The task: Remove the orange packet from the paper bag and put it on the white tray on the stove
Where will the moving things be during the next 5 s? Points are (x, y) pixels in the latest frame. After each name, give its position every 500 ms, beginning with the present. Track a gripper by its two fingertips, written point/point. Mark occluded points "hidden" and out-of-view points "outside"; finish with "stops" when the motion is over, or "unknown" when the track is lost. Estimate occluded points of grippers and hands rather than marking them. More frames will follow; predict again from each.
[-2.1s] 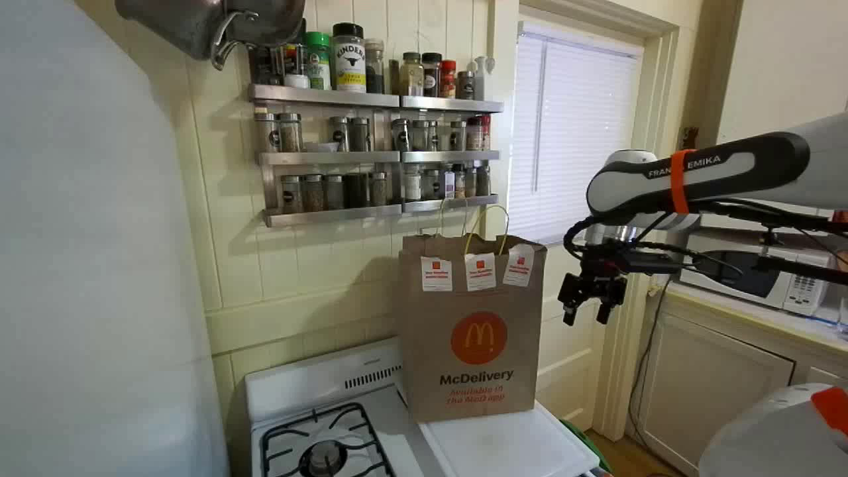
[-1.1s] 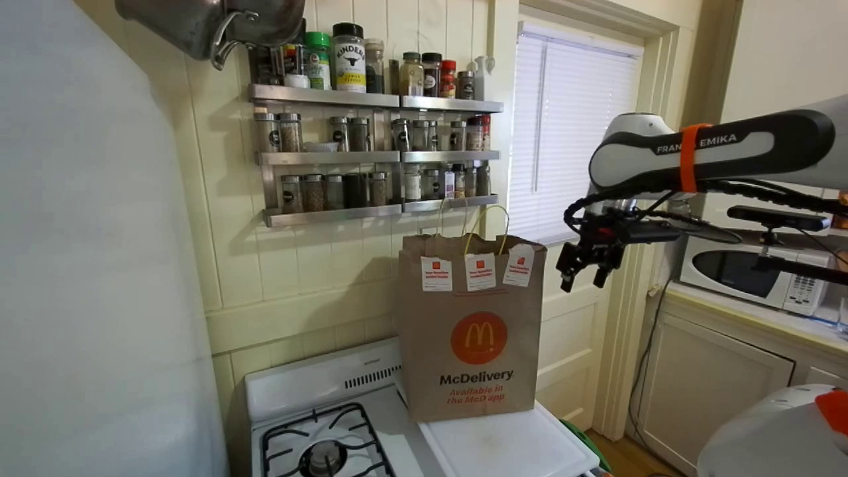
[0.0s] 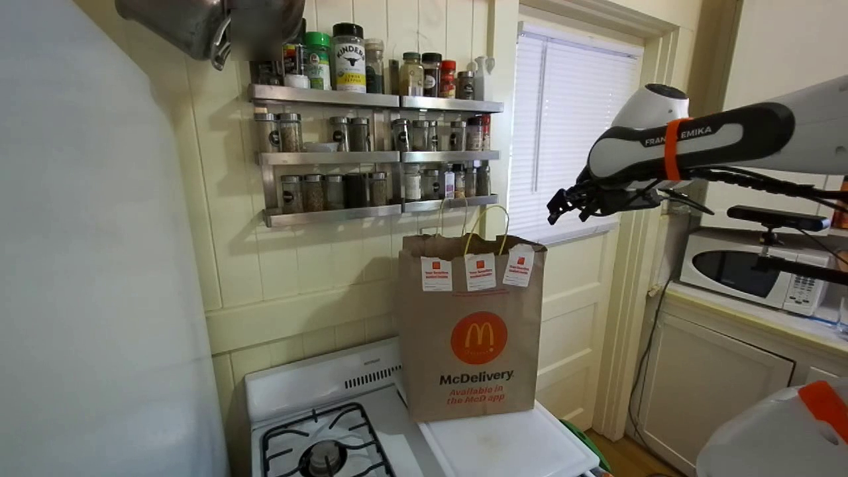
gripper: (580, 219)/(551, 223) (546, 222)/(519, 222) (546, 222)/(518, 221) (533, 222)/(506, 221) (521, 228)/(493, 224) (508, 247)/(481, 242) (494, 268)/(469, 265) (484, 281)/(465, 280) (475, 281)/(471, 281) (473, 258)/(472, 258) (462, 237)/(456, 237)

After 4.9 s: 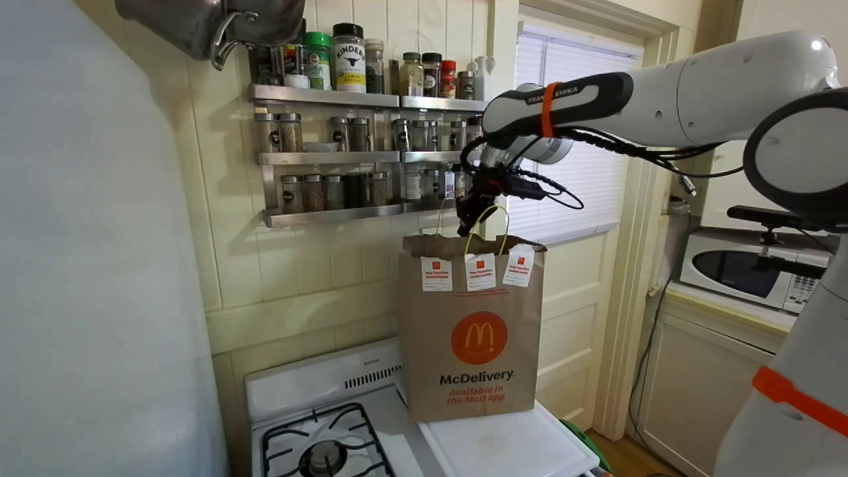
gripper: (464, 236)/(462, 236) (457, 254)/(442, 254) (461, 272)/(438, 274) (464, 280)/(442, 282) (469, 273)/(447, 274) (475, 264)/(453, 264) (483, 258)/(461, 257) (489, 261)/(467, 260) (493, 267)/(470, 266) (495, 276)/(473, 275) (497, 288)/(474, 287)

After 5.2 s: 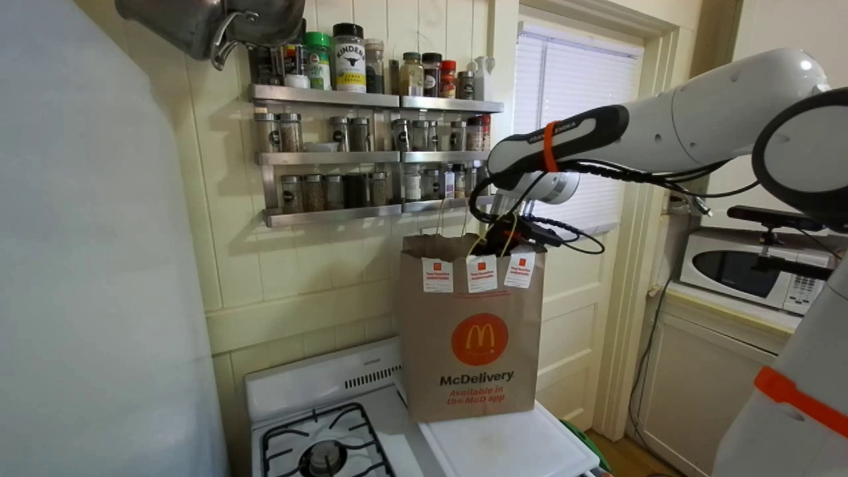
orange chip packet: hidden hidden hidden hidden hidden hidden (460, 224) (450, 202) (436, 195) (422, 188) (405, 212)
gripper: (497, 294)/(474, 293) (496, 306)/(473, 306) (495, 310)/(474, 311) (488, 313)/(481, 313) (485, 295)/(485, 295) (481, 259)/(481, 259) (477, 230)/(476, 230) (474, 195)/(474, 195) (467, 175)/(467, 175) (443, 189)/(443, 189) (426, 225)/(426, 225)

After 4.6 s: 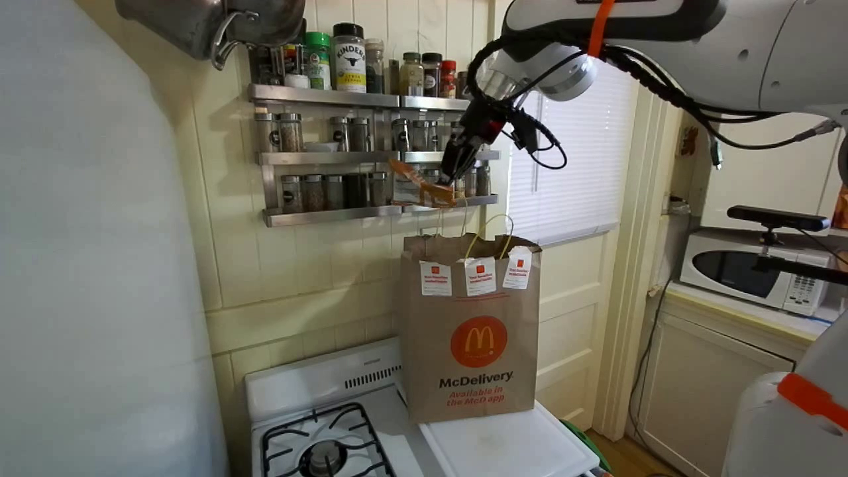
orange chip packet: (419, 187) (402, 219) (388, 247) (382, 259) (380, 254) (373, 250) (375, 266) (396, 296) (416, 326) (442, 361) (470, 391)
gripper: (439, 195)/(439, 195) (423, 231)/(423, 231) (412, 252)/(412, 252) (406, 262)/(406, 262) (403, 259)/(403, 259) (399, 249)/(399, 249) (393, 262)/(393, 262) (406, 284)/(406, 284) (438, 320)/(438, 320) (470, 351)/(469, 351) (492, 382)/(492, 382)

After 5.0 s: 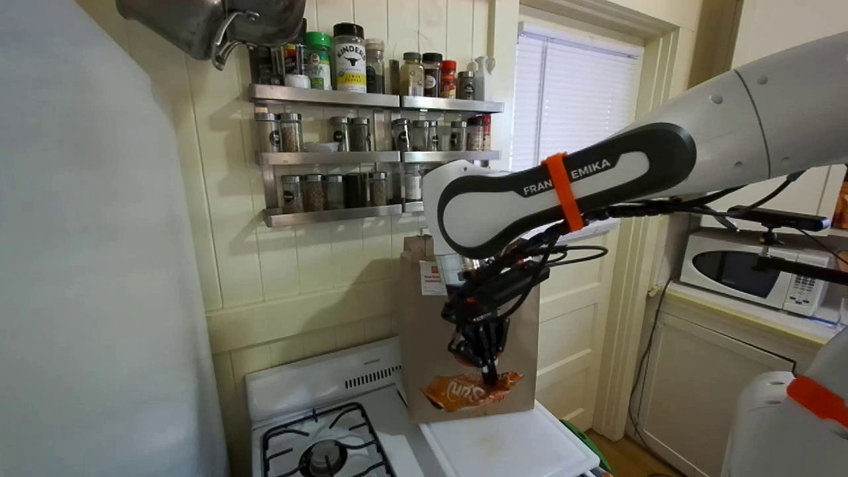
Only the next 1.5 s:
orange chip packet: (470, 391) (503, 404) (531, 419) (527, 441)
gripper: (492, 382)/(492, 382) (528, 401)/(528, 401) (557, 401)/(556, 403) (564, 383)/(548, 401)

